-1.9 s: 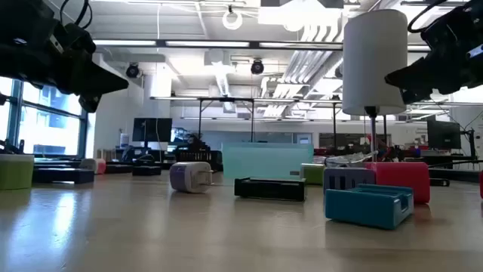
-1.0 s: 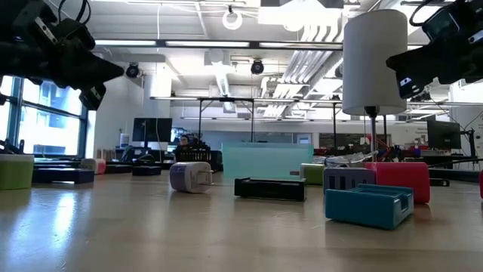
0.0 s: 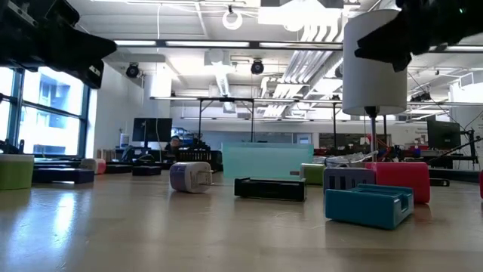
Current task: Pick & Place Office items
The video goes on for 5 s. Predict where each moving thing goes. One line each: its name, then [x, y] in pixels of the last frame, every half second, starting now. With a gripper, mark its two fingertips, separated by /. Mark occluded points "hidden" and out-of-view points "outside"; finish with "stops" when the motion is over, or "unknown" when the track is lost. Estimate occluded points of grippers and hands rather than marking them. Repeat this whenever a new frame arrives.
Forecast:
small red charger: [373, 169] [373, 169] [373, 169] hidden hidden hidden [374, 162] [334, 99] [314, 120] [293, 141] hidden
robot's left gripper: [115, 50]/[115, 49] [122, 70]/[122, 69] [128, 67]/[128, 67] [128, 68]/[128, 67] [128, 68]/[128, 68] [127, 68]/[127, 68] [127, 68]/[127, 68] [127, 67]/[127, 67] [128, 55]/[128, 54] [128, 52]/[128, 52] [125, 48]/[125, 48]
robot's right gripper: [355, 44]/[352, 53] [349, 77]/[360, 90] [365, 130]/[382, 131] [360, 161]/[376, 158] [368, 178]/[381, 172] [370, 179]/[379, 175] [364, 173]/[368, 169] [321, 104]/[326, 102] [281, 87]/[286, 87] [279, 150]/[283, 148] [261, 136]/[266, 135]

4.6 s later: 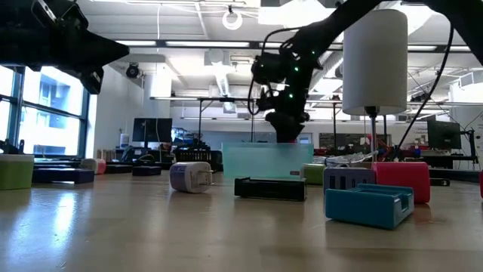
robot's left gripper: [128, 52]/[128, 52] [125, 48]/[125, 48] [122, 48]/[122, 48] [125, 50]/[125, 50] [122, 48]/[122, 48] [122, 49]/[121, 49] [121, 52]/[121, 52] [120, 54]/[120, 54] [114, 50]/[114, 50] stops
robot's right gripper: [280, 151]/[284, 149] [259, 140]/[264, 139] [260, 153]/[268, 153] [268, 134]/[274, 129] [288, 68]/[294, 74] [337, 21]/[334, 38] [360, 13]/[337, 33] [281, 68]/[277, 85] [238, 64]/[243, 87] [245, 132]/[250, 140] [261, 170]/[264, 173]

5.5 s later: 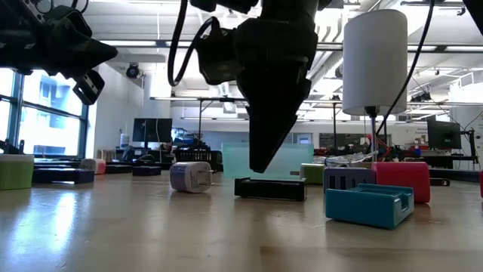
black battery charger: [269, 189] [269, 189] [269, 189] [264, 185] [259, 181] [259, 181] [259, 181] [268, 174] [278, 167] [272, 104] [269, 90]
robot's left gripper: [115, 56]/[115, 56] [115, 56]/[115, 56] [115, 56]/[115, 56] [115, 56]/[115, 56] [115, 56]/[115, 56] [115, 56]/[115, 56] [115, 57]/[115, 57] [115, 57]/[115, 57] [113, 56]/[113, 56] [126, 54]/[126, 54] [120, 58]/[120, 58]
robot's right gripper: [255, 170]/[258, 172] [256, 191]/[261, 194] [257, 193]/[262, 193] [258, 190]/[263, 190] [249, 187]/[254, 184] [254, 188]/[258, 186] [257, 205]/[262, 204] [258, 197]/[261, 196] [269, 168]/[270, 165] [261, 103]/[264, 101] [258, 89]/[260, 88]

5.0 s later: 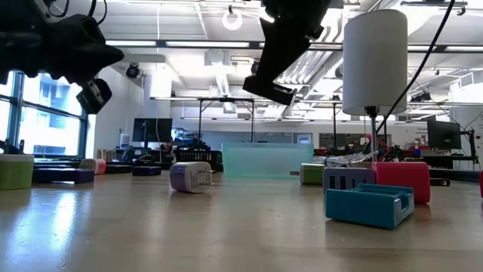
black battery charger: [269, 90] [265, 88] [235, 72] [215, 34] [212, 5] hidden hidden hidden hidden hidden hidden
robot's left gripper: [120, 58]/[120, 58] [135, 61]/[128, 49] [141, 25]/[126, 22] outside outside outside outside outside outside outside outside
robot's right gripper: [258, 89]/[260, 88] [253, 87]/[256, 86] [224, 70]/[227, 71] [202, 24]/[203, 38] outside outside outside outside outside outside outside

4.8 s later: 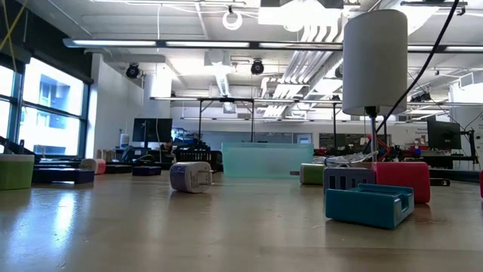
black battery charger: hidden hidden hidden hidden hidden hidden hidden [193, 11] [188, 61] [185, 107] [193, 126]
robot's left gripper: outside outside outside outside outside outside outside [187, 16]/[191, 18] [201, 88]/[204, 90] [195, 113]/[198, 111] [198, 136]/[201, 135]

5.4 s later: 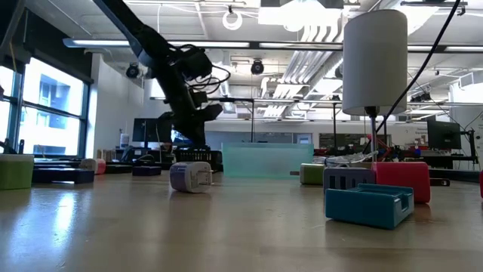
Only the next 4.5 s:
black battery charger: [195, 138] [195, 144] [195, 149] [195, 154] [197, 155] hidden hidden hidden hidden hidden
robot's left gripper: [198, 142]/[201, 142] [194, 148]/[197, 147] [194, 154]/[199, 154] [197, 153]/[202, 154] [201, 151]/[205, 151] [203, 150]/[207, 151] [203, 151]/[207, 151] [199, 150]/[209, 151] [209, 112]/[218, 111] [180, 76]/[182, 73]

